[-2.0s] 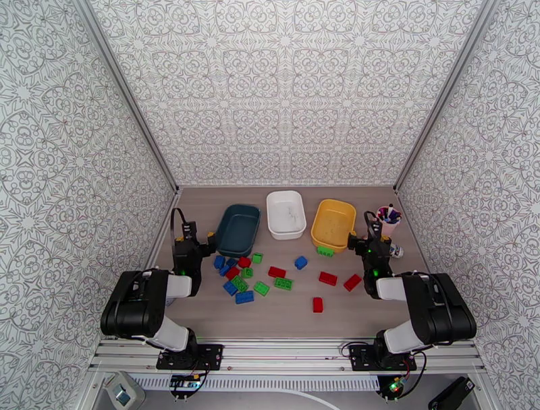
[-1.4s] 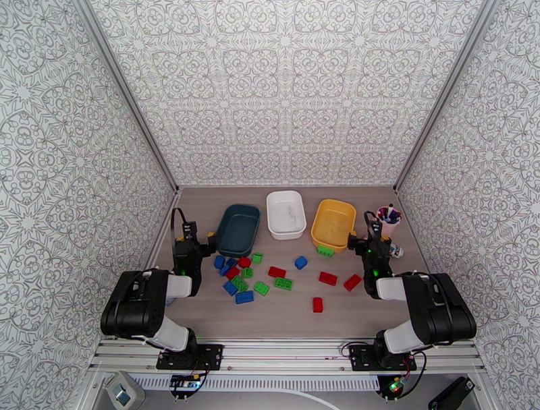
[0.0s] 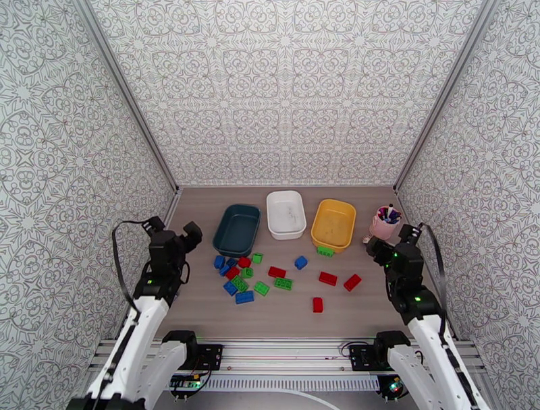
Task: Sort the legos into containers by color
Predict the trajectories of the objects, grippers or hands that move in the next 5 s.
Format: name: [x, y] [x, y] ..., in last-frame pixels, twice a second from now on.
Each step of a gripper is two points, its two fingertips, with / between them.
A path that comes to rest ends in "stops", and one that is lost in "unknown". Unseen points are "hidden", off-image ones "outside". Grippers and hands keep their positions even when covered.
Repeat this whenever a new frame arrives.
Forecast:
red lego brick: [352, 283] [352, 283] [352, 283] [351, 283] [351, 283] [350, 266] [347, 235] [337, 234] [337, 239] stops
left gripper: [190, 224]/[200, 234] [245, 248]/[250, 262] [284, 261]/[285, 275] [285, 259]/[286, 274] [285, 258]/[287, 273] [306, 247]/[307, 262] [319, 243]/[319, 258] [306, 250]/[306, 266] [295, 253]/[295, 269] [290, 259]/[291, 274] [289, 266]/[289, 282]
right gripper: [367, 250]/[375, 237] [351, 266]/[356, 252] [346, 276]/[353, 263] [344, 278]/[354, 274] [343, 280]/[354, 284] [343, 263]/[355, 267] [341, 231]/[353, 236] [332, 225]/[341, 214] [326, 249]/[330, 235] [313, 291]/[319, 279] [308, 306]/[325, 307]

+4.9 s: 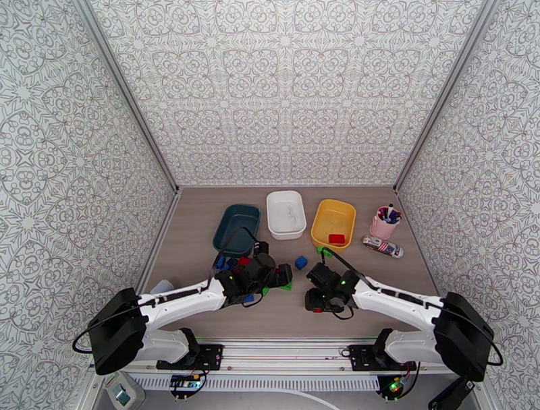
red lego brick: [317, 305] [317, 305] [329, 272] [334, 248] [334, 240] [332, 241] [332, 241] [332, 241] [332, 241] hidden hidden
red lego brick: hidden hidden [327, 278] [327, 278] [327, 278] [327, 278] [327, 278] [327, 278] [327, 273] [329, 260] [332, 246]
left gripper: [289, 266]/[289, 282] [289, 266]/[289, 282] [304, 254]/[304, 269] [316, 230]/[316, 245] [314, 230]/[314, 246] [303, 245]/[303, 261] [293, 258]/[294, 273] [292, 261]/[293, 277] [295, 258]/[295, 274] [301, 251]/[301, 266] [308, 243]/[308, 258]
right gripper: [307, 306]/[325, 307] [311, 306]/[324, 306] [322, 272]/[335, 272] [329, 239]/[338, 230] [333, 236]/[338, 223] [331, 255]/[335, 240] [323, 277]/[327, 262] [315, 282]/[318, 267] [313, 274]/[317, 260] [318, 260]/[321, 247] [323, 246]/[326, 233]

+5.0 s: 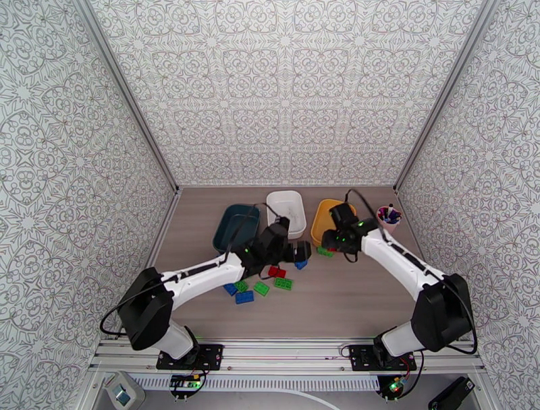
red lego brick: [332, 246] hidden hidden [332, 217] [332, 217] [332, 217] [332, 217] [332, 217] [332, 217] hidden hidden
red lego brick: [277, 272] [277, 272] [277, 272] [277, 272] [277, 272] [272, 272] [266, 272] [280, 260] [323, 236] [336, 235] [337, 236]
left gripper: [308, 243]/[308, 258] [303, 240]/[303, 255] [287, 244]/[287, 259] [264, 253]/[266, 268] [250, 259]/[253, 275] [240, 261]/[245, 277] [238, 261]/[243, 277] [255, 259]/[257, 274] [293, 236]/[294, 251] [295, 236]/[296, 251] [266, 247]/[267, 263]
right gripper: [323, 246]/[326, 233] [323, 231]/[326, 217] [305, 240]/[309, 225] [277, 266]/[281, 250] [264, 276]/[267, 259] [258, 275]/[260, 261] [256, 276]/[258, 263] [271, 264]/[272, 250] [313, 237]/[316, 224] [323, 224]/[327, 209] [306, 231]/[309, 215]

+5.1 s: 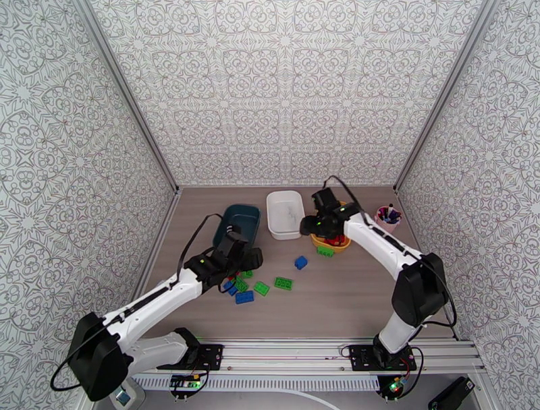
red lego brick: [232, 273] hidden hidden hidden hidden [240, 271] [241, 271] [244, 272] [250, 273] hidden hidden
small green lego brick: [247, 272] [247, 272] [247, 272] [247, 272] [247, 272] [248, 272] [250, 272] [257, 271] [287, 266] [293, 265] [293, 265]
left gripper: [259, 250]/[261, 266] [238, 263]/[243, 277] [236, 265]/[242, 277] [234, 266]/[240, 277] [235, 267]/[240, 277] [236, 266]/[241, 276] [238, 265]/[242, 275] [242, 263]/[245, 274] [258, 258]/[259, 271] [265, 263]/[265, 276] [273, 263]/[272, 278]
right gripper: [301, 234]/[305, 218] [266, 261]/[267, 245] [265, 265]/[267, 249] [265, 269]/[267, 252] [265, 270]/[267, 253] [278, 262]/[280, 245] [284, 259]/[286, 243] [286, 260]/[288, 244] [287, 262]/[290, 247] [290, 266]/[293, 250] [292, 267]/[295, 251]

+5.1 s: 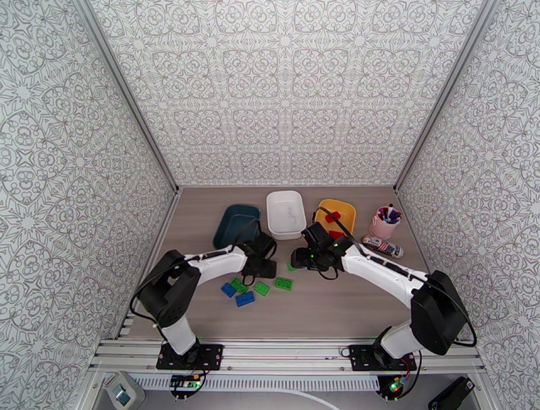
red lego brick: hidden [272, 272] [272, 273] [273, 273] [276, 270] hidden hidden [337, 226] hidden hidden hidden
left gripper: [274, 263]/[273, 278] [286, 252]/[285, 267] [246, 256]/[249, 271] [236, 259]/[241, 273] [244, 260]/[248, 274] [283, 241]/[285, 256] [278, 244]/[280, 259] [263, 252]/[265, 267] [254, 256]/[256, 270] [257, 256]/[258, 269] [263, 256]/[263, 269]
right gripper: [293, 267]/[295, 251] [296, 267]/[299, 250] [268, 274]/[277, 263] [264, 279]/[274, 270] [269, 274]/[279, 266] [307, 242]/[312, 229] [323, 227]/[327, 213] [321, 230]/[325, 215] [306, 248]/[309, 233] [305, 253]/[309, 238] [308, 254]/[312, 237]

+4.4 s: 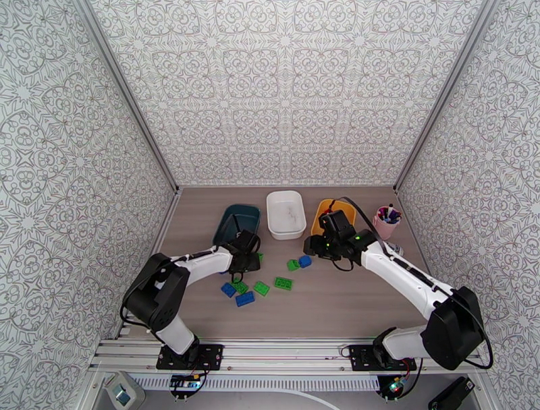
left gripper: [256, 256]/[257, 269] [261, 256]/[262, 269] [267, 256]/[267, 269] [297, 229]/[297, 243] [326, 214]/[325, 229] [313, 218]/[313, 233] [291, 226]/[291, 241] [251, 248]/[253, 262] [241, 252]/[245, 267] [237, 254]/[242, 269] [249, 253]/[253, 267]
right gripper: [305, 253]/[309, 238] [307, 253]/[311, 238] [310, 254]/[314, 237] [327, 257]/[331, 240] [335, 264]/[339, 247] [327, 266]/[331, 250] [316, 268]/[319, 252] [285, 297]/[280, 281] [276, 292]/[279, 275] [278, 286]/[289, 278] [280, 282]/[292, 277]

